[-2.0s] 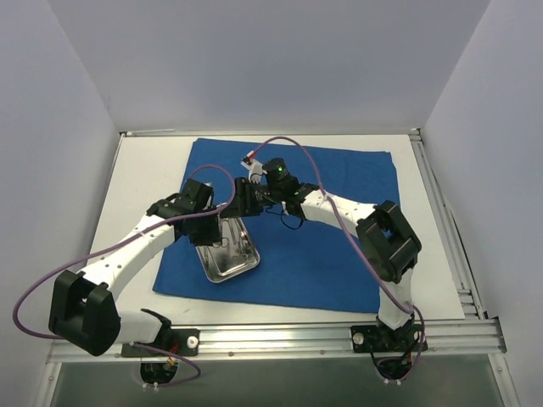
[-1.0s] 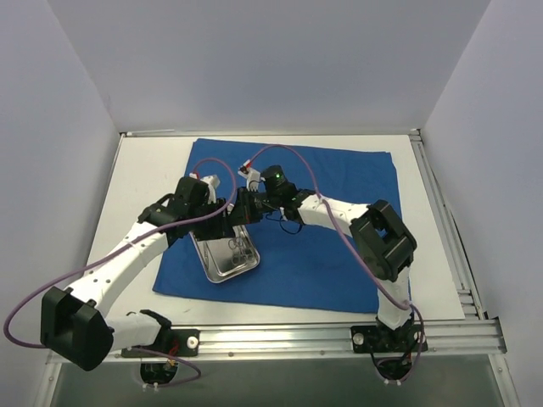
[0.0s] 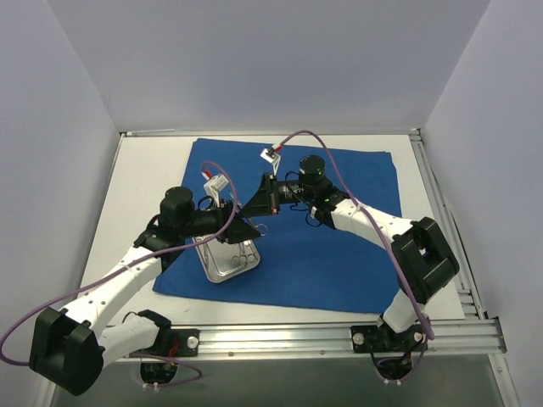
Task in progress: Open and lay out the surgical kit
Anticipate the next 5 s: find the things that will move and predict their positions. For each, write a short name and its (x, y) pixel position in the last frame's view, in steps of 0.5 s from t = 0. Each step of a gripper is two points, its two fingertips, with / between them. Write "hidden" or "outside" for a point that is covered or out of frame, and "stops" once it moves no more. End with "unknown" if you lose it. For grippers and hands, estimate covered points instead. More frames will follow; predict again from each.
steel ring-handled forceps: (248, 217) (248, 215) (243, 217) (240, 217) (240, 217) (240, 217) (240, 217) (281, 193) (328, 179) (346, 183) (346, 183)
left gripper: (259, 236)/(259, 232) (262, 232)/(262, 229) (254, 230)/(254, 227) (251, 231)/(252, 228) (250, 232)/(250, 229) (251, 233)/(252, 229) (253, 233)/(254, 229) (235, 226)/(241, 216) (226, 227)/(235, 216) (224, 230)/(235, 221) (204, 224)/(223, 221)
right gripper: (238, 215)/(241, 212) (238, 211)/(240, 209) (235, 204)/(245, 206) (236, 207)/(251, 213) (237, 210)/(253, 216) (238, 212)/(251, 217) (238, 213)/(247, 216) (278, 189)/(283, 190) (323, 174)/(328, 174) (340, 181)/(344, 180) (336, 177)/(345, 174)

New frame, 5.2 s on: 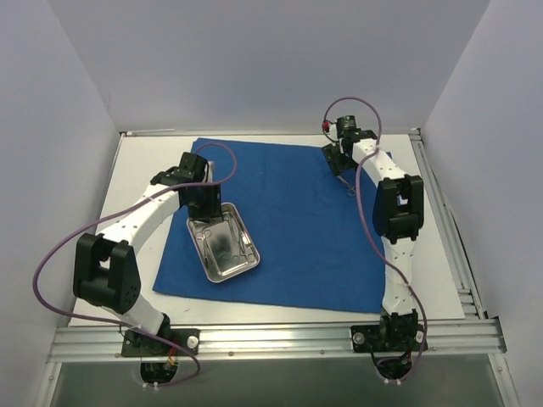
steel surgical scissors: (205, 248) (205, 248) (205, 248) (205, 248) (206, 248) (211, 248) (215, 244) (223, 230) (237, 220) (245, 220) (247, 220)
left gripper: (194, 221)/(216, 220) (197, 229)/(218, 228) (201, 237)/(219, 235) (202, 245)/(217, 242) (206, 249)/(216, 246) (210, 250)/(217, 248) (212, 240)/(216, 239) (219, 223)/(223, 223) (235, 218)/(239, 216) (244, 219)/(248, 218) (246, 220)/(250, 219)
right gripper: (334, 175)/(345, 170) (323, 182)/(336, 179) (311, 189)/(327, 187) (308, 191)/(325, 190) (310, 190)/(327, 189) (311, 190)/(328, 189) (301, 191)/(317, 192) (277, 193)/(292, 197) (256, 196)/(269, 200) (249, 199)/(258, 202) (249, 203)/(254, 204)

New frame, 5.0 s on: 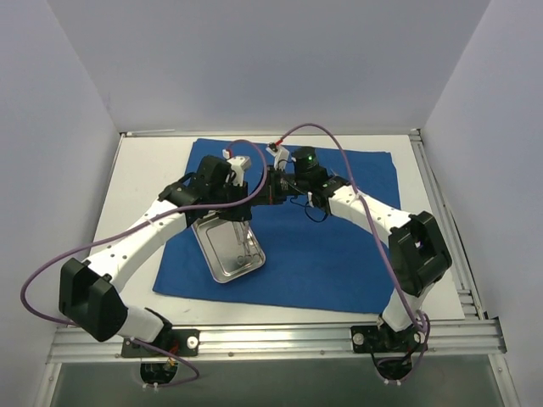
steel surgical scissors: (247, 220) (261, 204) (260, 189) (252, 192) hidden hidden hidden hidden hidden hidden (343, 179)
left gripper: (246, 220)/(250, 219) (254, 225)/(260, 219) (258, 222)/(262, 217) (249, 222)/(251, 219) (250, 255)/(253, 252) (247, 276)/(250, 273) (238, 278)/(242, 276) (232, 277)/(238, 275) (226, 263)/(237, 260) (227, 235)/(235, 229) (230, 230)/(239, 225)
right gripper: (249, 203)/(254, 204) (260, 191)/(262, 193) (265, 179)/(274, 183) (269, 187)/(289, 197) (262, 235)/(279, 244) (253, 269)/(268, 278) (246, 277)/(260, 291) (243, 278)/(255, 289) (256, 264)/(261, 267) (299, 211)/(303, 212) (342, 183)/(345, 182)

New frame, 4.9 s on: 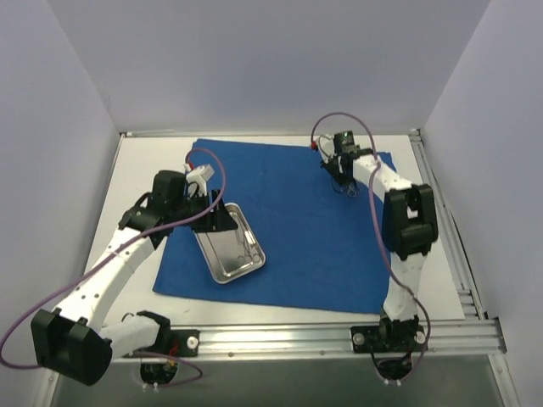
left gripper: (229, 231)/(238, 226) (232, 228)/(241, 224) (233, 229)/(242, 226) (233, 229)/(242, 226) (233, 229)/(242, 226) (233, 229)/(242, 226) (231, 229)/(241, 226) (223, 230)/(239, 226) (220, 237)/(237, 234) (228, 246)/(244, 244) (234, 252)/(248, 249)
right gripper: (339, 184)/(343, 182) (348, 181)/(351, 180) (346, 186)/(350, 184) (347, 186)/(350, 184) (347, 186)/(351, 184) (346, 187)/(353, 183) (341, 185)/(352, 181) (330, 180)/(346, 176) (311, 186)/(329, 184) (314, 184)/(334, 184) (319, 183)/(339, 185)

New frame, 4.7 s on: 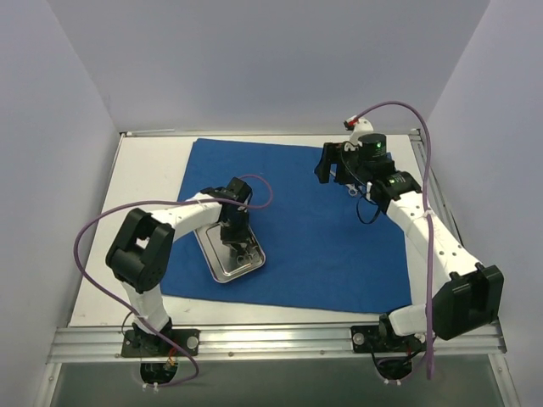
steel ring-handled forceps: (246, 247) (246, 247) (245, 247) (243, 248) (237, 245) (233, 240) (233, 237) (229, 246) (222, 259) stops
left gripper: (234, 251)/(249, 248) (234, 252)/(247, 250) (236, 256)/(246, 254) (239, 259)/(244, 257) (234, 256)/(238, 254) (226, 251)/(230, 249) (223, 246)/(227, 245) (223, 245)/(228, 243) (221, 249)/(230, 245) (219, 257)/(233, 254) (219, 250)/(236, 243)
right gripper: (320, 181)/(339, 182) (318, 185)/(338, 187) (317, 188)/(337, 189) (316, 188)/(336, 190) (307, 191)/(327, 192) (277, 198)/(297, 199) (243, 206)/(264, 209) (230, 213)/(250, 219) (241, 211)/(259, 218) (279, 191)/(299, 197) (282, 199)/(301, 203)

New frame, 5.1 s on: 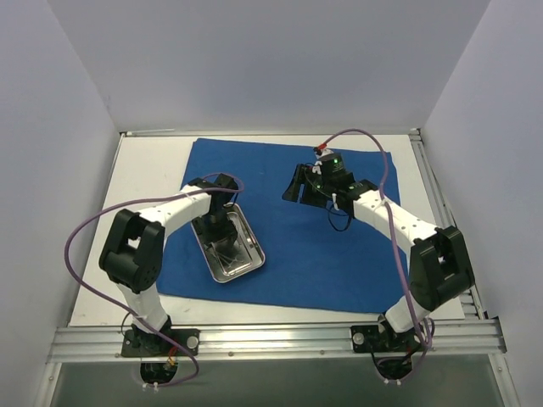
steel ring-handled forceps: (222, 256) (222, 256) (224, 255) (226, 255) (226, 255) (226, 255) (226, 254) (226, 253) (227, 252) (227, 242) (231, 235)
left gripper: (219, 250)/(236, 243) (221, 254)/(235, 247) (224, 256)/(233, 251) (225, 257)/(231, 254) (223, 254)/(231, 253) (221, 251)/(231, 249) (220, 251)/(232, 249) (222, 254)/(232, 251) (224, 253)/(231, 251) (224, 242)/(229, 240) (227, 237)/(231, 234)
right gripper: (283, 198)/(303, 203) (287, 196)/(307, 201) (288, 194)/(309, 199) (288, 195)/(308, 200) (280, 202)/(300, 207) (275, 205)/(295, 208) (272, 206)/(293, 209) (272, 207)/(292, 209) (271, 207)/(292, 209) (259, 208)/(278, 209) (245, 210)/(263, 211)

